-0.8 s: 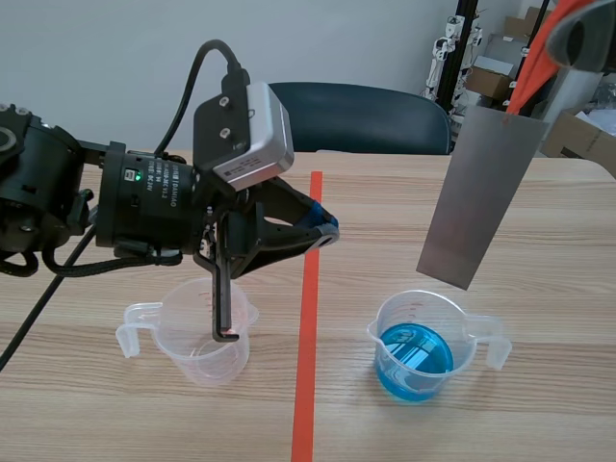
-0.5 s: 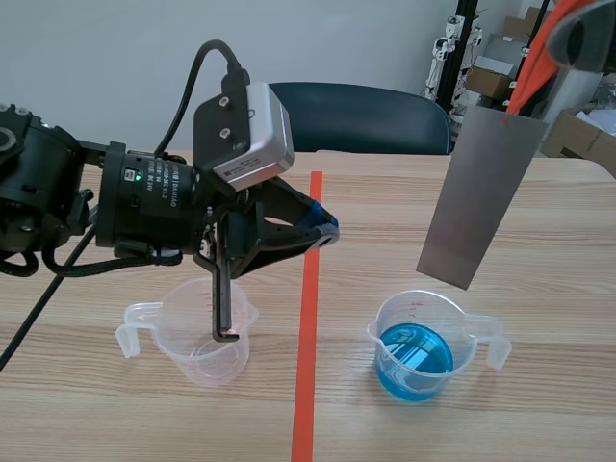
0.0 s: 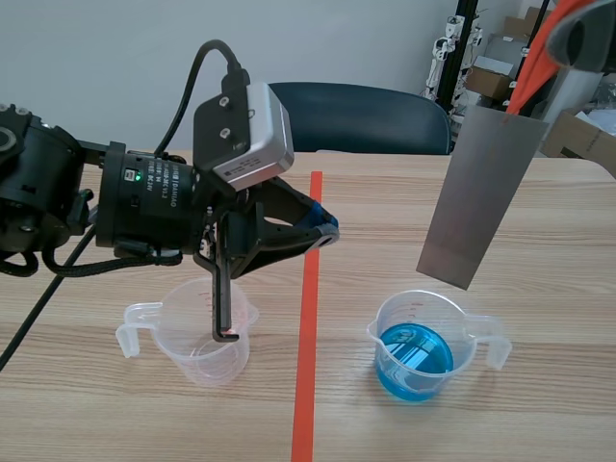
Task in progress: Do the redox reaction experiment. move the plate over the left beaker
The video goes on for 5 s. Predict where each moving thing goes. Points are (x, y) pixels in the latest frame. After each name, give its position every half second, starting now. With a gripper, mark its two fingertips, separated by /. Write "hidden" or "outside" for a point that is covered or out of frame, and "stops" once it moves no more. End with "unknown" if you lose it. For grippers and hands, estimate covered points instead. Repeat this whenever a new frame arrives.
metal plate with orange ribbon: (477, 193) (477, 193) (477, 193) (471, 191) (456, 188) (432, 170) (405, 164) (378, 163) (321, 172) (263, 180) (215, 193)
left gripper: (337, 235)/(336, 224) (337, 235)/(336, 224) (337, 235)/(336, 224) (320, 242)/(319, 231) (276, 258)/(275, 247) (184, 291)/(183, 279) outside outside outside outside (112, 459)/(8, 415)
right gripper: (548, 47)/(552, 41) (548, 47)/(552, 41) (548, 47)/(552, 41) (542, 46)/(547, 40) (528, 44)/(533, 38) (505, 30)/(510, 25) (464, 30)/(470, 26) (420, 34)/(425, 30) (345, 36)/(350, 32) (269, 37)/(275, 34) (209, 48)/(215, 44)

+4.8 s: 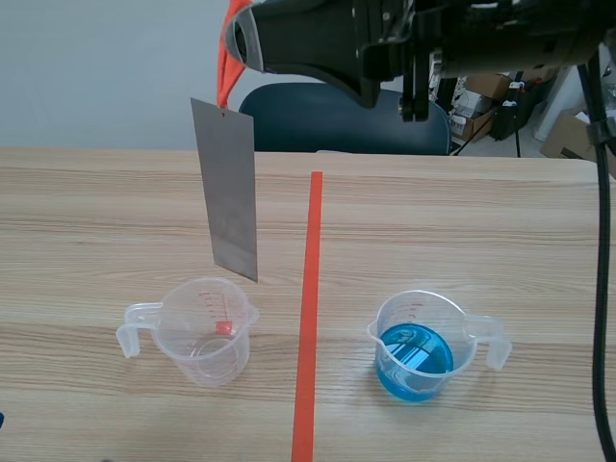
metal plate with orange ribbon: (228, 186) (197, 205) (171, 221) (170, 223) (165, 228) stops
left gripper: (107, 460)/(2, 417) (119, 455)/(17, 411) (128, 451)/(29, 407) stops
right gripper: (224, 38)/(230, 35) (187, 63)/(193, 58) (155, 83)/(162, 78) (144, 92)/(151, 86) (137, 95)/(144, 89) (131, 97)/(139, 90) stops

